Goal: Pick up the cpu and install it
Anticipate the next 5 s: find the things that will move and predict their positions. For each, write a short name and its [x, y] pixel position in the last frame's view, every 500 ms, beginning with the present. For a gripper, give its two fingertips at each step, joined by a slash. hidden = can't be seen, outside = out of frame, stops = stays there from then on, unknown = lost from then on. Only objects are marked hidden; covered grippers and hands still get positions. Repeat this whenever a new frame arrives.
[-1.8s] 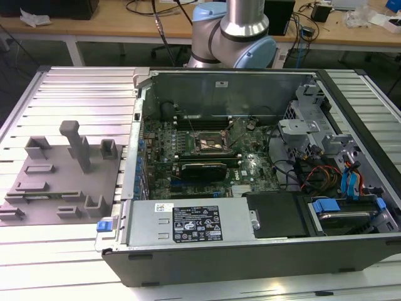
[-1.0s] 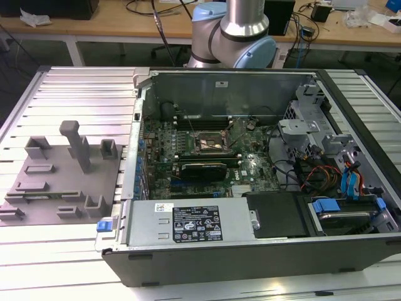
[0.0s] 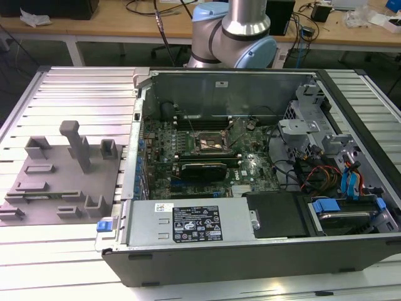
square silver CPU: hidden hidden hidden hidden [4, 45] [14, 45] [29, 45] [45, 46] [60, 46] [75, 46] [90, 46]
gripper: outside outside outside [7, 48]/outside [23, 48]/outside [40, 48]/[5, 48] [53, 48]/[19, 48] [65, 49]/[32, 48] [80, 49]/[46, 49] [99, 49]/[66, 49] [111, 49]/[78, 49]

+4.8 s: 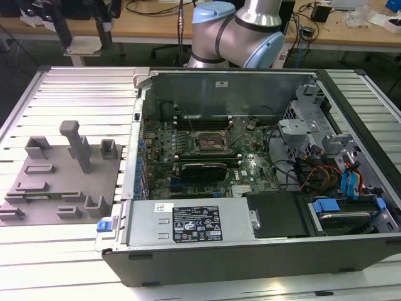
square silver CPU: [84, 46] [99, 46] [112, 46] [123, 46] [136, 47] [154, 52] [175, 61] [188, 69] [196, 74] [201, 78] [206, 82]
gripper: [105, 49]/[72, 49] [119, 50]/[86, 49] [132, 50]/[99, 49] [144, 50]/[112, 49] [155, 50]/[123, 50] [172, 55]/[141, 54] [191, 65]/[161, 64] [204, 73]/[174, 72] [213, 79]/[184, 78] [220, 85]/[193, 84] [221, 86]/[193, 85]

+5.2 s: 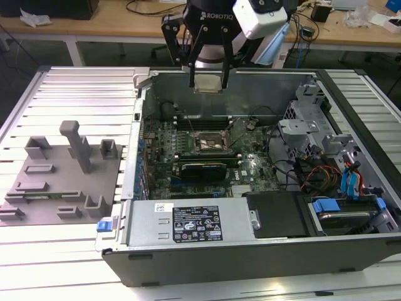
square silver CPU: [208, 83] [211, 87] [213, 90] [213, 92] [214, 95] [217, 99] [218, 102] [219, 106] [218, 110] [218, 111] [218, 113]
gripper: [221, 88]/[193, 87] [224, 93]/[198, 92] [225, 94]/[200, 93] [224, 95]/[200, 94] [223, 97]/[200, 96] [228, 102]/[205, 101] [230, 106]/[207, 105] [229, 109]/[207, 109] [228, 111]/[206, 112] [227, 115]/[206, 116] [228, 118]/[208, 118]

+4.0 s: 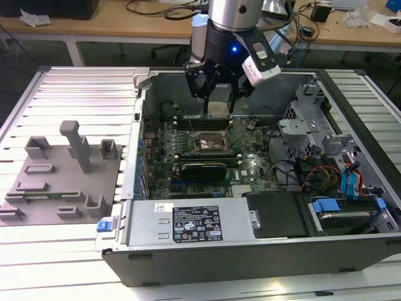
square silver CPU: [218, 110] [218, 111] [218, 113] [218, 115] [217, 117] stops
gripper: [228, 111]/[206, 112] [227, 115]/[206, 116] [228, 118]/[208, 118] [228, 118]/[207, 118] [227, 118]/[207, 118] [226, 119]/[207, 119] stops

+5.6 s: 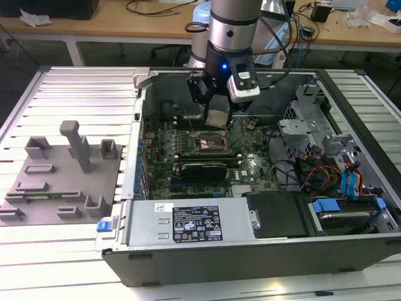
gripper: [227, 122]/[208, 118] [227, 123]/[208, 118] [227, 124]/[208, 117] [227, 125]/[209, 117] [227, 126]/[209, 117] [227, 127]/[210, 117] [226, 128]/[211, 118] [225, 129]/[211, 118] [225, 130]/[212, 118] stops

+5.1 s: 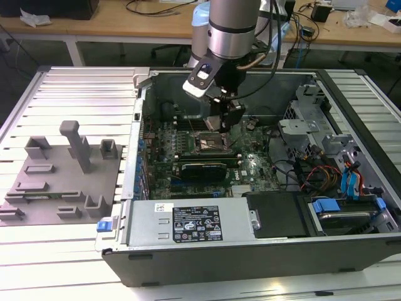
square silver CPU: [216, 123] [216, 124] [216, 125] [215, 126] [215, 128] [214, 130] [213, 133] [212, 134] [212, 136] stops
gripper: [223, 132]/[215, 119] [221, 133]/[216, 120] [221, 135]/[216, 121] [220, 137]/[216, 123] [219, 139]/[216, 125] [218, 141]/[216, 127] [216, 142]/[214, 128] [215, 144]/[213, 130] [215, 145]/[213, 131] [214, 147]/[212, 134] [214, 148]/[212, 135]

